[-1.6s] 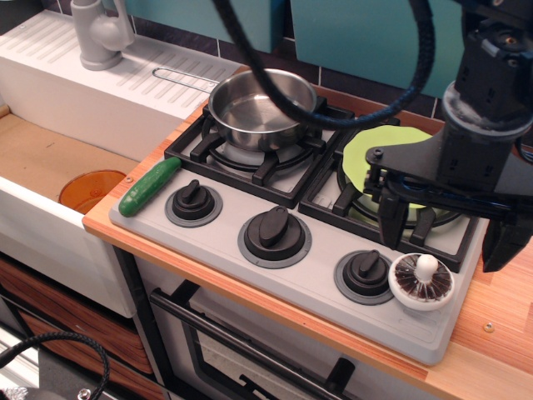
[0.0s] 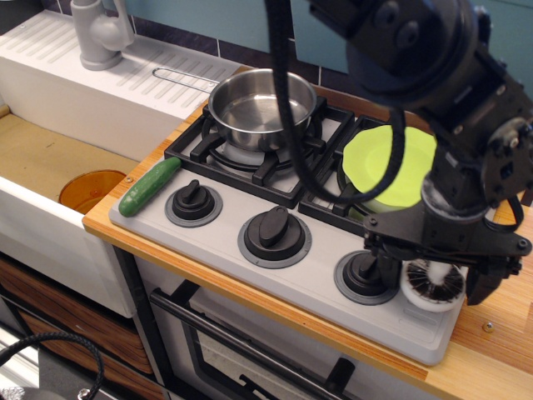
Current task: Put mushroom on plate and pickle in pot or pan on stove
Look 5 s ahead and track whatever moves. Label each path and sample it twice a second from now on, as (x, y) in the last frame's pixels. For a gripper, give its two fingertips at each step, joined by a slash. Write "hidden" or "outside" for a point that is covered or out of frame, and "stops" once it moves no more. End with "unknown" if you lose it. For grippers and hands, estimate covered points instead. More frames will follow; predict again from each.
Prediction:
white toy mushroom: (433, 283) (445, 288) (452, 261) (440, 201) (407, 152) (407, 171) (412, 176) stops
black robot gripper: (389, 286)/(473, 303) (402, 297)/(481, 311) (408, 273)/(488, 285) (399, 215)/(476, 224) (370, 167)/(441, 176) (366, 170)/(441, 179) (359, 127)/(440, 138) (303, 78)/(376, 90) (253, 63)/(325, 80) (205, 78)/(273, 101) (159, 112)/(219, 143)

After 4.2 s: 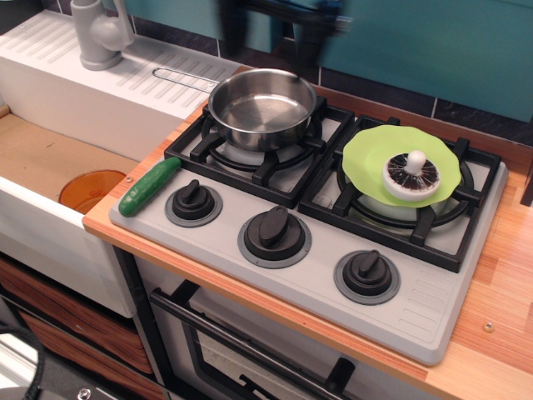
green pickle: (149, 187) (149, 187) (149, 187) (149, 187) (149, 187) (148, 189) (147, 192) (149, 160) (182, 83) (223, 58) (256, 74)
black robot gripper: (233, 57)/(305, 76) (187, 91)/(251, 118) (148, 126)/(208, 155) (137, 152)/(193, 180) (130, 166)/(181, 193) (128, 175)/(169, 196) (134, 186)/(164, 200) (140, 158)/(167, 170) (170, 84)/(200, 96) (209, 62)/(239, 71) (242, 77)/(272, 85)

